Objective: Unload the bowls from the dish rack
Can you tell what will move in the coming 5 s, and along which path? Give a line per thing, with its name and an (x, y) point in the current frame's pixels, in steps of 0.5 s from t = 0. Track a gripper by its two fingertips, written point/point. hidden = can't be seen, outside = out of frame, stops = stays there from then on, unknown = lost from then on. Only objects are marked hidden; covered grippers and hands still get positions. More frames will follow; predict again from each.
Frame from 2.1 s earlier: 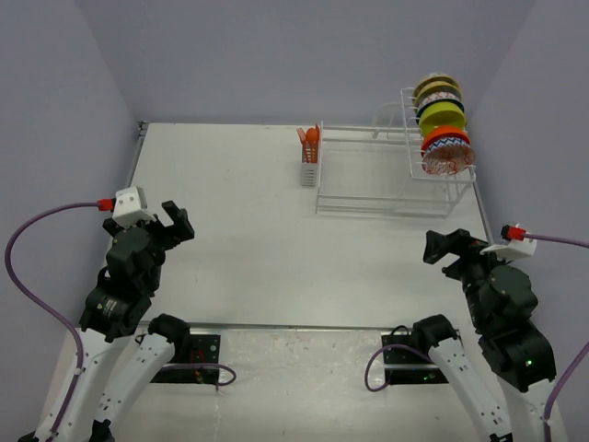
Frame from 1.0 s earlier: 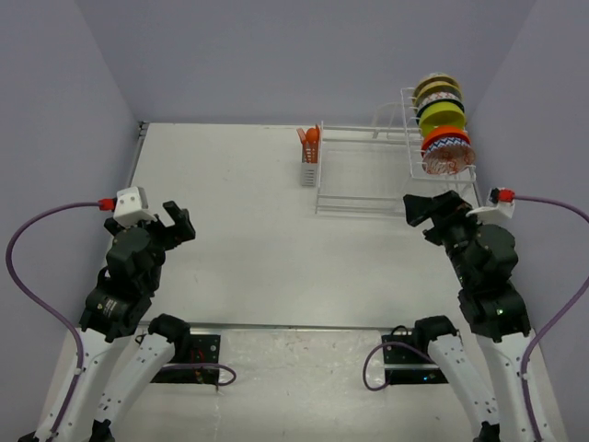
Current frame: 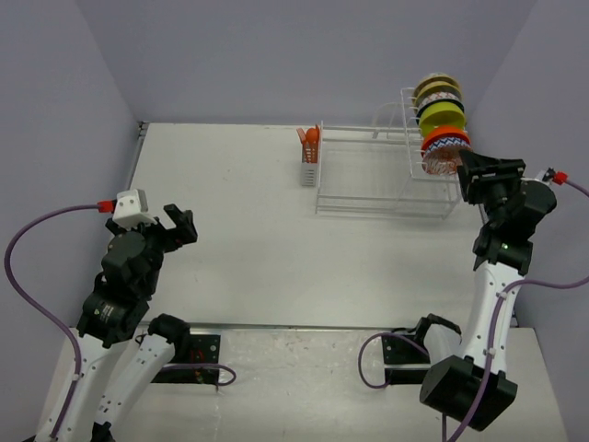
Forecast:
blue zigzag bowl with red patterned interior: (448, 156) (448, 156) (448, 156) (448, 156) (448, 156) (448, 156) (449, 154) (449, 153) (449, 150) (449, 146) (423, 144)
robot's right gripper: (463, 151)/(460, 165) (469, 142)/(467, 155) (468, 138)/(466, 149) (459, 137)/(458, 146) (454, 139)/(453, 144) (453, 142)/(453, 143) (455, 146)/(455, 146) (455, 145)/(455, 146) (457, 141)/(456, 142) (457, 137)/(456, 138) (450, 135)/(450, 136)

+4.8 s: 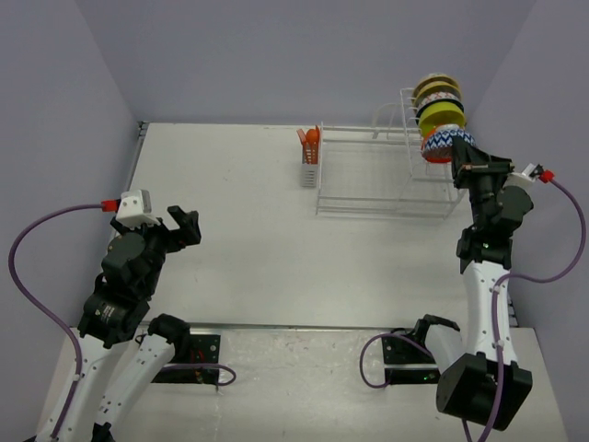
blue zigzag bowl with red patterned interior: (447, 144) (394, 145) (336, 140) hidden hidden hidden (250, 230) stops
robot's left gripper: (159, 217)/(195, 211) (158, 217)/(194, 211) (130, 228)/(165, 211) (98, 249)/(129, 221) (101, 247)/(132, 220) (108, 241)/(141, 217) (143, 221)/(179, 207) (173, 216)/(207, 211) stops
robot's right gripper: (456, 137)/(455, 137) (430, 142)/(430, 142) (275, 131)/(276, 131) (253, 213)/(253, 213) (244, 240)/(245, 239) (246, 260)/(254, 240) (314, 158)/(347, 151) (452, 142)/(459, 170) (444, 136)/(441, 155) (445, 130)/(443, 145) (449, 126)/(448, 138)

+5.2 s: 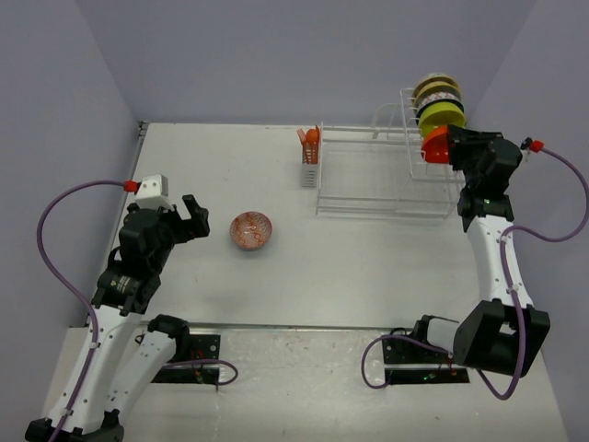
orange bowl: (445, 145) (446, 145) (447, 145) (449, 143) (451, 138) (432, 133) (333, 161) (299, 214) (299, 203) (275, 194) (184, 198)
robot's left gripper: (171, 214)/(206, 210) (171, 214)/(206, 210) (171, 214)/(206, 210) (171, 214)/(206, 210) (171, 214)/(206, 210) (171, 214)/(206, 210) (159, 159)/(198, 154) (255, 181)/(286, 190) (284, 208)/(286, 209) (245, 186)/(245, 186) (172, 213)/(172, 213)
robot's right gripper: (451, 126)/(450, 133) (452, 128)/(452, 131) (450, 133)/(450, 133) (450, 136)/(450, 136) (456, 130)/(456, 131) (438, 128)/(438, 128) (309, 183)/(309, 183) (293, 238)/(293, 238) (292, 231)/(292, 231) (286, 237)/(302, 201) (335, 206)/(371, 188)

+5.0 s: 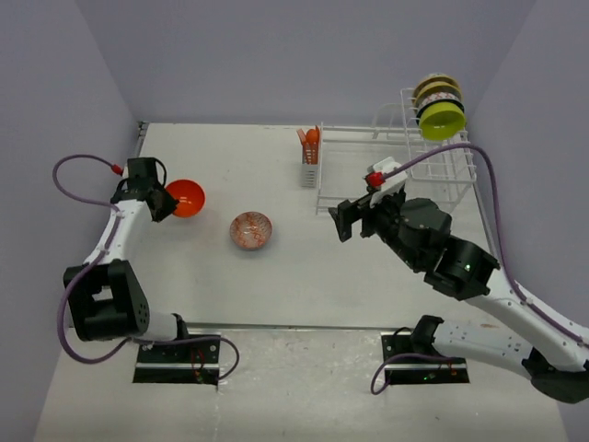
orange bowl: (184, 198) (189, 205) (191, 210) stops
robot's left gripper: (170, 210)/(170, 210) (178, 218)/(178, 218) (167, 227)/(187, 205) (148, 201)/(181, 191) (161, 214)/(195, 207) (166, 213)/(199, 208) (167, 213)/(200, 209) (170, 213)/(203, 209) (171, 211)/(204, 209) stops
robot's right gripper: (331, 207)/(366, 187) (364, 200)/(400, 195) (380, 178)/(415, 181) (440, 140)/(446, 162) (440, 128)/(439, 137) (446, 124)/(445, 132) (443, 125)/(441, 133) (435, 116)/(433, 124) (431, 112)/(430, 122) (436, 112)/(436, 127) (441, 99)/(449, 121)

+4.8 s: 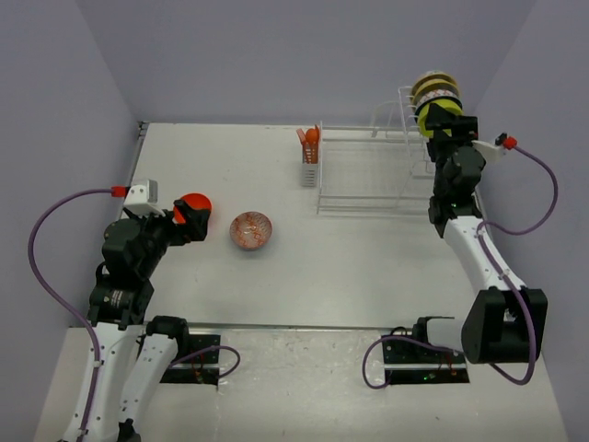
robot's right gripper: (434, 105)/(438, 127) (437, 84)/(453, 105) (437, 79)/(465, 91) (418, 100)/(449, 105) (436, 67)/(471, 68) (438, 51)/(470, 54) (445, 33)/(478, 36) (445, 30)/(479, 29) (431, 77)/(457, 91) (441, 111)/(444, 135) (445, 108)/(444, 120)

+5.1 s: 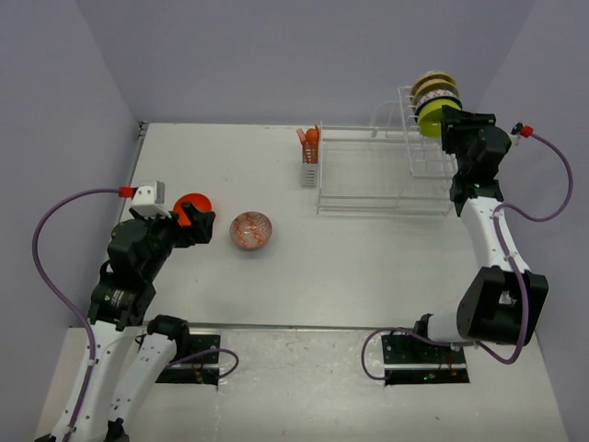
lime green bowl: (440, 119) (440, 119) (440, 119) (441, 118) (445, 114) (445, 110) (435, 99) (350, 109) (289, 225) (260, 221) (249, 223)
robot's left gripper: (179, 213)/(213, 212) (180, 213)/(213, 212) (180, 213)/(214, 212) (181, 213)/(214, 212) (181, 213)/(214, 212) (181, 213)/(214, 212) (181, 213)/(214, 212) (175, 176)/(210, 173) (191, 163)/(223, 162) (226, 211)/(249, 211) (224, 214)/(234, 214)
robot's right gripper: (445, 107)/(444, 118) (444, 103)/(443, 113) (444, 103)/(444, 104) (445, 105)/(445, 106) (451, 104)/(451, 104) (454, 101)/(454, 101) (449, 95)/(449, 95) (335, 111)/(336, 110) (289, 254)/(289, 253) (263, 247)/(263, 246) (255, 246)/(254, 245)

